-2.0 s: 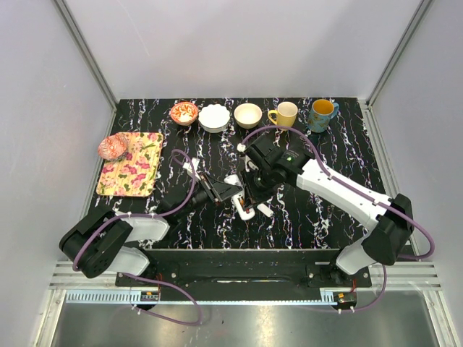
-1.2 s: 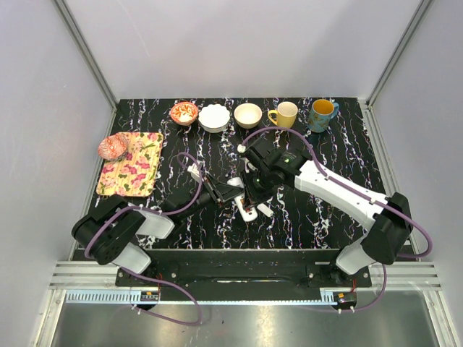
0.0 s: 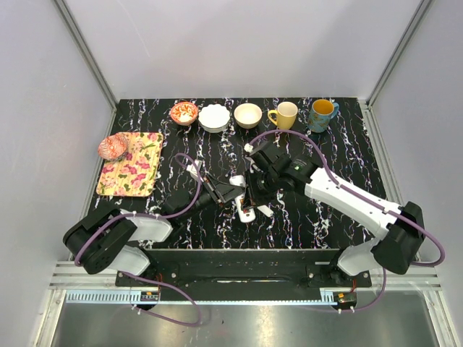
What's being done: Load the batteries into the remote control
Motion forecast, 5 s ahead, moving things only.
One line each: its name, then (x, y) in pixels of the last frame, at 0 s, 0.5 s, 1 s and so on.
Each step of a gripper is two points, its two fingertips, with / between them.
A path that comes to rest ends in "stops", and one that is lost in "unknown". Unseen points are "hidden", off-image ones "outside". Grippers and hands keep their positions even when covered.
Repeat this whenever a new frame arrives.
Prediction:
robot's right gripper: (244, 207)/(244, 207) (242, 205)/(242, 205) (240, 205)/(242, 205) (236, 202)/(241, 201) (236, 201)/(243, 200) (248, 194)/(256, 193) (244, 193)/(255, 196) (236, 196)/(243, 199) (238, 203)/(244, 205) (237, 205)/(242, 207) (237, 205)/(240, 207)

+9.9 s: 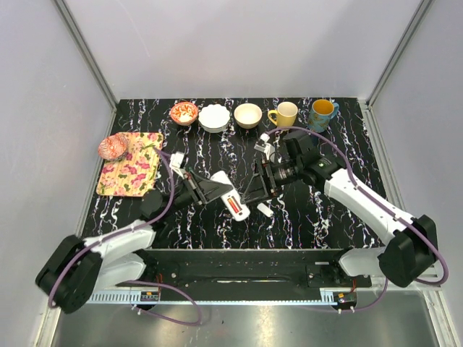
white remote control: (230, 196) (215, 195) (202, 195) (194, 191) stops
red and orange battery: (233, 205) (220, 203) (209, 201) (202, 197) stops
robot's left gripper: (233, 185)/(232, 185) (212, 184)/(213, 183) (201, 185)/(202, 184) (193, 180)/(194, 179) stops
robot's right gripper: (242, 200)/(250, 201) (269, 185)/(291, 186) (244, 175)/(264, 174) (217, 183)/(234, 179) (205, 187)/(224, 183) (205, 187)/(222, 183) (205, 189)/(221, 184) (204, 190)/(221, 184) (205, 189)/(221, 184) (205, 189)/(220, 184) (214, 192)/(229, 185)

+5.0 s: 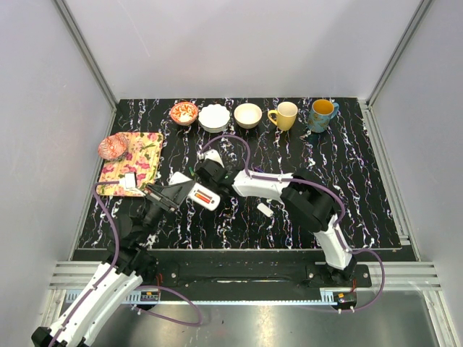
white remote control: (195, 191) (195, 191) (196, 191) (196, 191) (196, 191) (198, 190) (214, 186) (230, 182) (240, 182) (242, 182) (245, 182)
red and orange battery: (203, 198) (203, 197) (203, 198) (203, 199) (203, 198) (205, 198) (219, 193) (234, 189) (243, 188) (245, 188) (247, 188)
dark battery: hidden hidden hidden hidden hidden hidden hidden (252, 166) (252, 169) (251, 174) (250, 179)
robot's left gripper: (193, 180)/(193, 180) (193, 180)/(194, 180) (193, 180)/(194, 180) (194, 181)/(195, 181) (194, 181)/(195, 181) (195, 180)/(196, 179) (212, 177)/(213, 176) (230, 169)/(230, 167) (244, 173)/(244, 170) stops
robot's right gripper: (214, 192)/(229, 185) (208, 189)/(220, 182) (210, 185)/(218, 181) (209, 185)/(216, 181) (211, 183)/(213, 182) (228, 183)/(228, 183) (260, 156)/(260, 156) (251, 172)/(251, 172) (246, 168)/(246, 168) stops

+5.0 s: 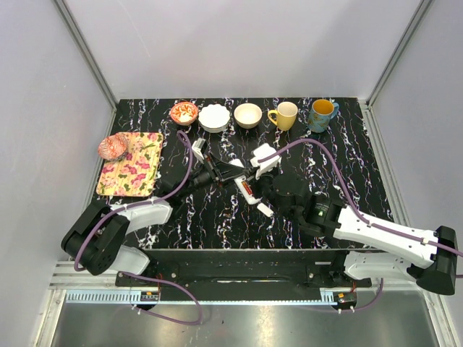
dark battery: (250, 179) (251, 182) (252, 185) (252, 188) (250, 189) (248, 190) (247, 190) (245, 189) (245, 188) (245, 191) (245, 193)
robot's right gripper: (245, 169)/(245, 169) (247, 173)/(247, 173) (247, 179)/(247, 179) (249, 182)/(249, 182) (253, 172)/(264, 166) (245, 184)/(263, 179) (239, 191)/(249, 189) (241, 188)/(242, 188) (240, 187)/(243, 187) (236, 186)/(240, 187) (234, 189)/(235, 190)

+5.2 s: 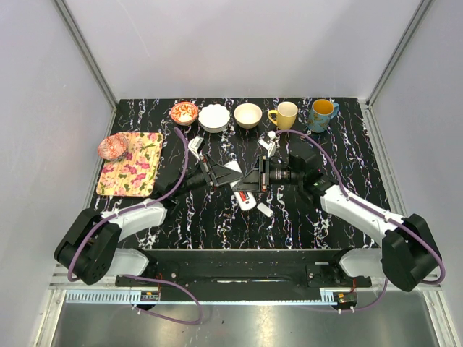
white remote control: (240, 186) (238, 186) (234, 188) (228, 194) (225, 198) (222, 202) stops
red and orange battery: (242, 194) (240, 194) (235, 196) (229, 202) (227, 206) (224, 210) stops
dark battery: (245, 193) (243, 193) (239, 194) (233, 200) (230, 204) (228, 209) stops
robot's left gripper: (244, 176)/(244, 175) (244, 176)/(244, 174) (236, 177)/(236, 176) (227, 187)/(227, 186) (225, 192)/(225, 191) stops
robot's right gripper: (233, 189)/(235, 190) (233, 189)/(241, 193) (257, 177)/(272, 173) (265, 199)/(285, 195) (260, 204)/(275, 196) (263, 213)/(275, 206) (264, 213)/(271, 209) (256, 209)/(267, 207) (258, 211)/(270, 207) (261, 212)/(271, 209) (265, 211)/(269, 209)

